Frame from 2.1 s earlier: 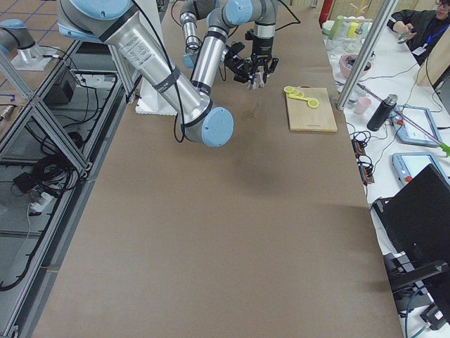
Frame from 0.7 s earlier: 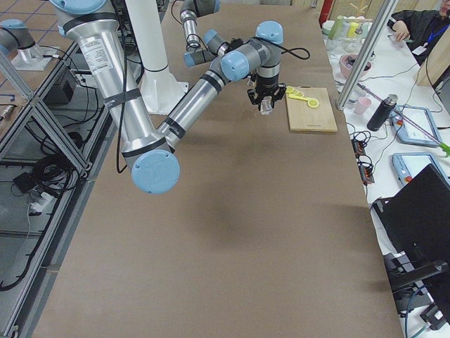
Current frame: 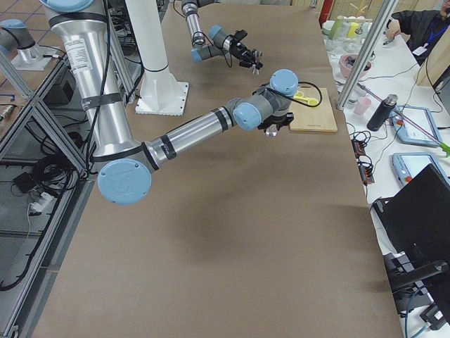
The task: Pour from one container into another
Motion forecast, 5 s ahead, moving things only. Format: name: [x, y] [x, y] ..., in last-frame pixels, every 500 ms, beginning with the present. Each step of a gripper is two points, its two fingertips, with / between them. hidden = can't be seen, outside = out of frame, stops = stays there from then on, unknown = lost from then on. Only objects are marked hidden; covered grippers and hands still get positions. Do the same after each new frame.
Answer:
small clear glass cup: [271, 129] [279, 146] hidden hidden hidden hidden hidden hidden hidden hidden hidden
steel jigger: [257, 63] [258, 58] [256, 50] [256, 45] [255, 41] [253, 39] [251, 38] [249, 36] [245, 35] stops
robot's left gripper: [263, 65]/[261, 68] [263, 61]/[261, 63] [262, 53]/[260, 55] [260, 46]/[259, 48] [260, 42]/[259, 44] [258, 40]/[257, 42] [257, 39]/[256, 41] [255, 38]/[253, 40] [248, 38]/[247, 39] stops
robot's right gripper: [266, 131]/[277, 129] [274, 147]/[285, 145] [276, 159]/[288, 157] [274, 169]/[285, 167] [277, 175]/[288, 173] [280, 165]/[291, 164] [277, 153]/[287, 152] [276, 148]/[286, 147] [273, 146]/[283, 146] stops

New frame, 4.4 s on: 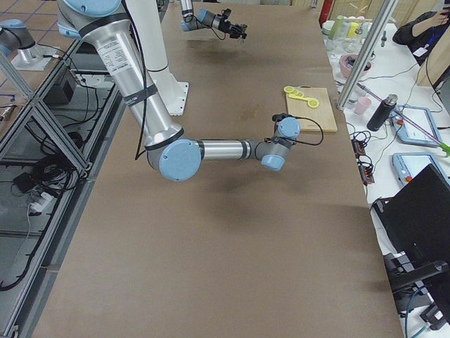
steel jigger: [243, 35] [244, 35] [245, 35] [245, 35] [244, 37] [244, 39] [244, 40] [244, 41] [248, 38] [252, 37] [256, 37]
robot's left gripper: [248, 36]/[247, 38] [249, 36]/[249, 38] [250, 35]/[250, 37] [249, 37]/[249, 39] [249, 39]/[249, 40] [249, 41]/[249, 42] [249, 42]/[249, 44] [250, 41]/[250, 43] [253, 38]/[253, 40] [258, 36]/[259, 38] [260, 37]/[261, 39]
robot's right gripper: [273, 145]/[283, 145] [272, 146]/[281, 146] [270, 145]/[283, 146] [269, 143]/[287, 143] [279, 137]/[298, 137] [284, 138]/[304, 145] [291, 157]/[308, 172] [291, 191]/[301, 213] [275, 200]/[278, 224] [252, 200]/[248, 223] [243, 210]/[238, 234]

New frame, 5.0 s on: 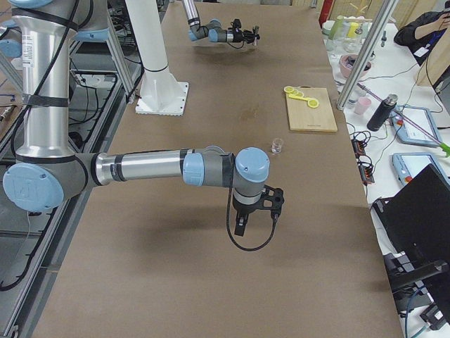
robot's left gripper: [260, 37]/[261, 38] [260, 40]/[261, 42] [260, 41]/[261, 43] [257, 38]/[259, 44] [249, 33]/[251, 39] [246, 25]/[247, 32] [236, 32]/[235, 39] [231, 40]/[224, 49] [240, 41]/[233, 48] [248, 37]/[242, 42] [255, 26]/[252, 30]
robot's right gripper: [243, 210]/[238, 234] [241, 213]/[236, 237] [241, 212]/[236, 237] [241, 212]/[236, 237] [242, 211]/[236, 236] [242, 210]/[236, 234] [242, 213]/[236, 237] [242, 213]/[236, 237] [242, 214]/[235, 238] [242, 216]/[234, 240] [240, 218]/[231, 243]

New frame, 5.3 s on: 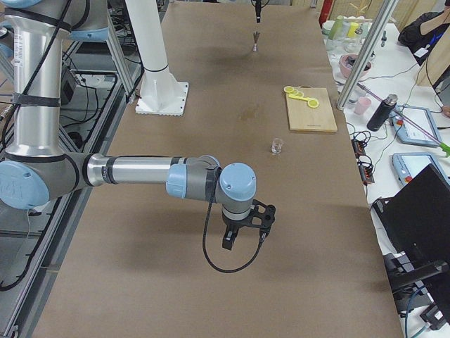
robot's left gripper: [259, 18]/[259, 23] [261, 1]/[258, 7] outside/[254, 2] outside stops

